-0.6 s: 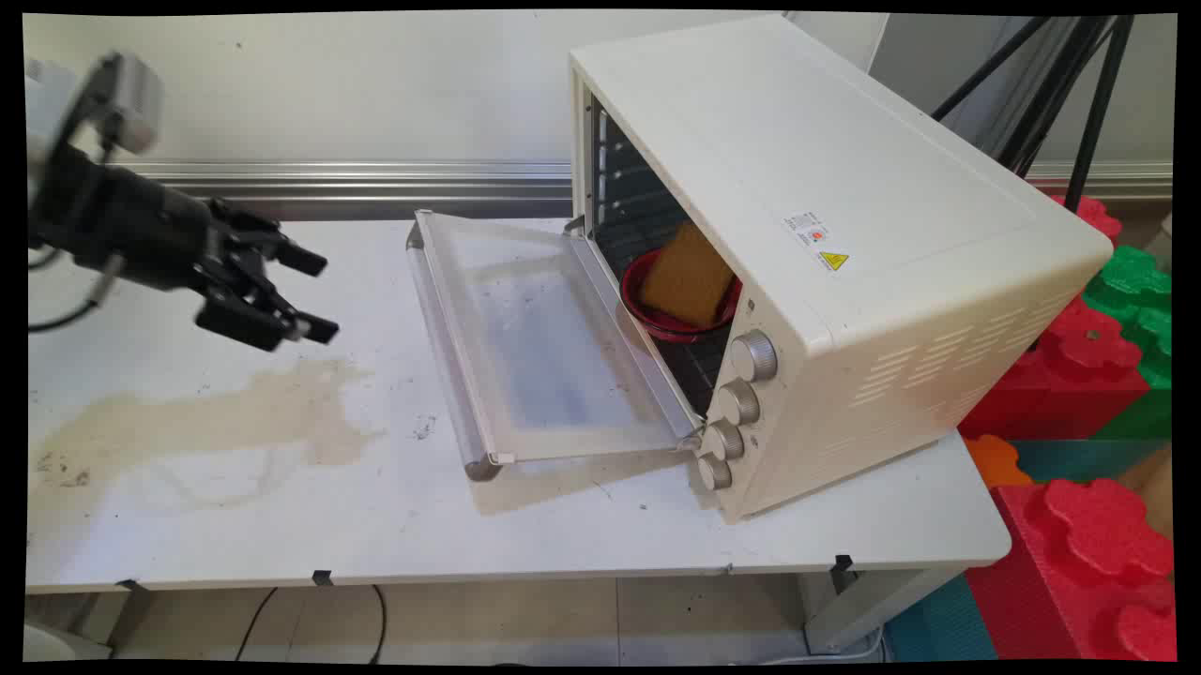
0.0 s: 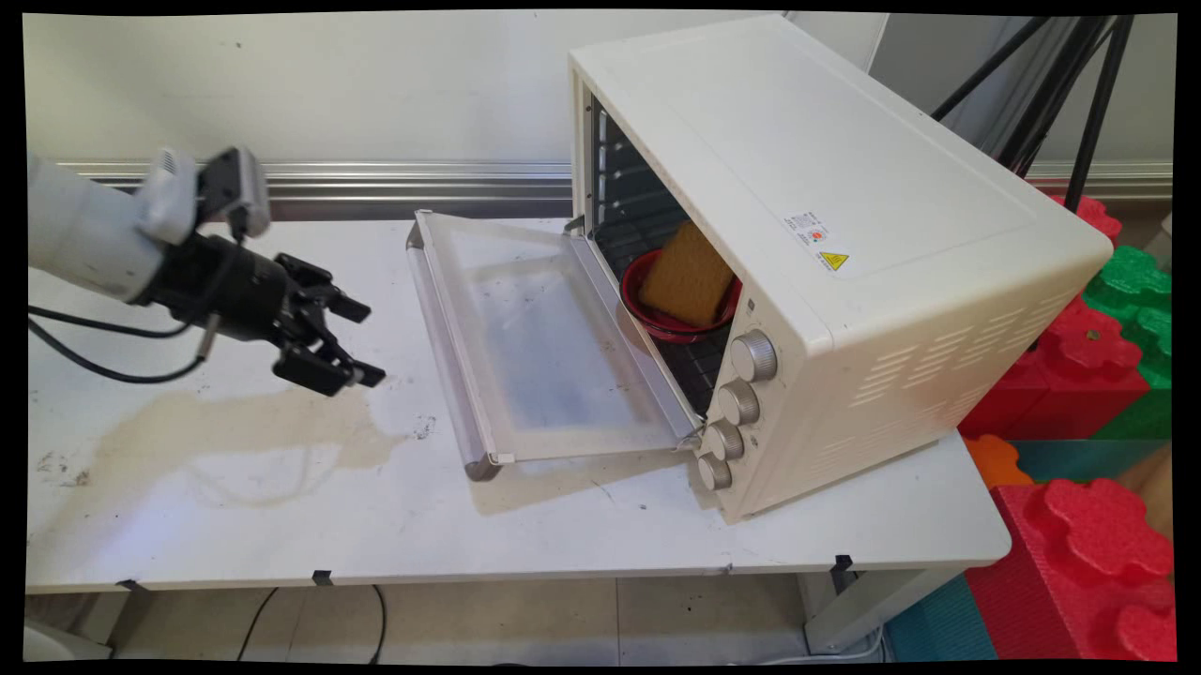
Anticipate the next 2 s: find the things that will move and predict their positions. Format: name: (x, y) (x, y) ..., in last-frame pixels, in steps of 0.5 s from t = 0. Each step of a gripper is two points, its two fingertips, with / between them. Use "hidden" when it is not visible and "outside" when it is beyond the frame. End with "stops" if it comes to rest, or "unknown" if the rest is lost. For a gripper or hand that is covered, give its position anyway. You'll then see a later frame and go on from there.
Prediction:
glass oven door: (544, 341) (544, 341) (546, 337) (549, 327) (553, 318)
black gripper: (368, 311)/(383, 377) (404, 345)/(413, 384) (436, 361)/(441, 382) (460, 351)/(465, 366) (485, 340)/(489, 351)

